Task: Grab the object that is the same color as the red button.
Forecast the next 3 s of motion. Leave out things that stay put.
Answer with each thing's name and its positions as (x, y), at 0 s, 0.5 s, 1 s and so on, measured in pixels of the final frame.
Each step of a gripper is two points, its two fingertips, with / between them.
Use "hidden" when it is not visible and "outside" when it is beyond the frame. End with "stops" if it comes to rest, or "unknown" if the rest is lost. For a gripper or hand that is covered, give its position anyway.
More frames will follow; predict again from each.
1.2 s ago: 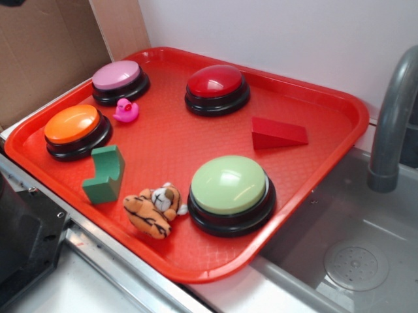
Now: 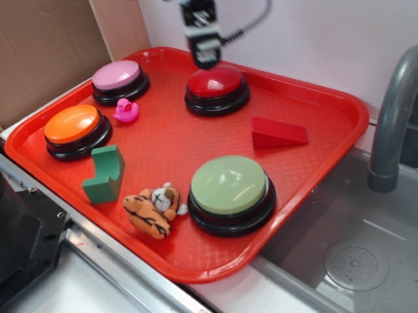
red wedge block: (276, 134) (276, 134) (276, 134) (276, 134) (277, 135) (257, 101) (166, 6)
robot's right gripper: (208, 38)/(215, 66) (261, 85)/(266, 117) (270, 109)/(278, 144) (256, 112)/(265, 147) (264, 136)/(270, 166) (245, 118)/(252, 143) (132, 24)/(158, 42)

